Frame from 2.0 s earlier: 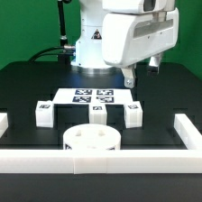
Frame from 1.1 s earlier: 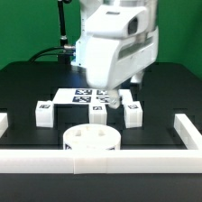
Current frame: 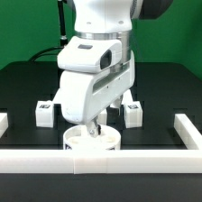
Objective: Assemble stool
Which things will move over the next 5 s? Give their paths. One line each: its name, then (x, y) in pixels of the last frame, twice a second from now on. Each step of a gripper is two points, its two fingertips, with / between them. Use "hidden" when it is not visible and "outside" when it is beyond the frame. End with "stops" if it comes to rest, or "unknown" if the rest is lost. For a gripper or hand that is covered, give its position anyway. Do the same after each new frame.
round white stool seat: (92, 141) (91, 141) (91, 141) (85, 142) (84, 142) (118, 142) (149, 142) (159, 142) stops
gripper: (95, 134)/(111, 119) (94, 144)/(110, 127) (95, 144)/(107, 132) (100, 137)/(102, 135) (100, 137)/(102, 135) (126, 134)/(127, 132) (155, 134)/(156, 132) (166, 133)/(166, 132) (163, 129)/(169, 118) (132, 112)/(146, 99) (115, 110)/(133, 99)

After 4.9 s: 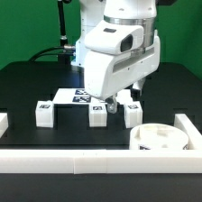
white stool leg: (98, 114) (98, 114) (98, 114) (98, 114) (98, 114) (97, 114) (85, 115) (82, 116) stops
white stool leg: (133, 114) (133, 114) (133, 114) (133, 114) (133, 114) (133, 114) hidden hidden (114, 110) stops
gripper: (115, 110)/(133, 99) (112, 108)/(140, 101) (117, 107)/(149, 104) (122, 109)/(153, 105) (123, 112)/(153, 107) (123, 118)/(149, 111) (134, 120)/(135, 120) (139, 117)/(139, 117) (126, 105)/(144, 97) (122, 108)/(148, 96) (115, 101)/(142, 93)

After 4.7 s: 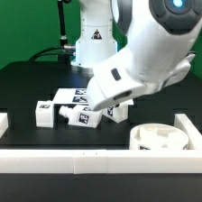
gripper: (117, 105)/(144, 95) (115, 101)/(142, 93) (111, 98)/(137, 89) (112, 106)/(138, 95) (112, 114)/(137, 100) (110, 114)/(136, 100) (114, 116)/(139, 102) (119, 119)/(140, 105) (116, 120)/(137, 106) (112, 117)/(133, 105) (106, 116)/(126, 103)

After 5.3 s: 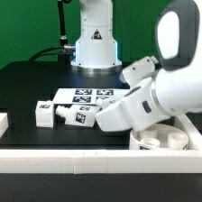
white stool leg: (114, 110) (114, 110) (111, 108) (118, 86) (120, 84) (127, 80) (129, 85) (143, 81) (146, 84) (163, 88) (180, 92)
gripper: (108, 113)/(128, 100) (108, 118)/(125, 107) (111, 116)/(121, 109) (117, 100)/(127, 94) (119, 94)/(129, 88) (125, 86)/(137, 82) (124, 92)/(137, 88) (135, 82)/(150, 79) (141, 82)/(156, 80) (147, 84)/(163, 81) (175, 91)/(190, 87)

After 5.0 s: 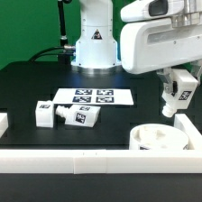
round white stool seat: (159, 141) (159, 141) (159, 141) (159, 141) (159, 141) (159, 141) (157, 141) (152, 141) (149, 141) stops
white stool leg: (180, 92) (177, 94) (164, 104) (193, 104) (186, 105) (182, 108) (180, 113) (173, 115) (168, 116) stops
gripper: (175, 91)/(190, 87) (172, 94)/(188, 90) (156, 100)/(173, 98) (188, 101)/outside (181, 102)/(199, 97) (173, 106)/(191, 101) (173, 112)/(191, 107) (164, 112)/(182, 109) (157, 111)/(189, 106) (158, 92)/(197, 85) (160, 96)/(197, 88)

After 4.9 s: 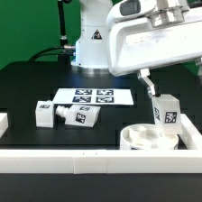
round white stool seat: (149, 141) (152, 141) (152, 141) (152, 141) (152, 141) (152, 141) (154, 141) (155, 141) stops
gripper: (159, 96)/(197, 88) (165, 93)/(200, 80) (171, 97)/(200, 81) (181, 100)/(187, 82) (184, 102)/(165, 88) (181, 106)/(162, 91) (179, 109)/(162, 94) (178, 102)/(170, 95) (172, 100)/(172, 100) (177, 99)/(174, 95) (171, 104)/(171, 89)

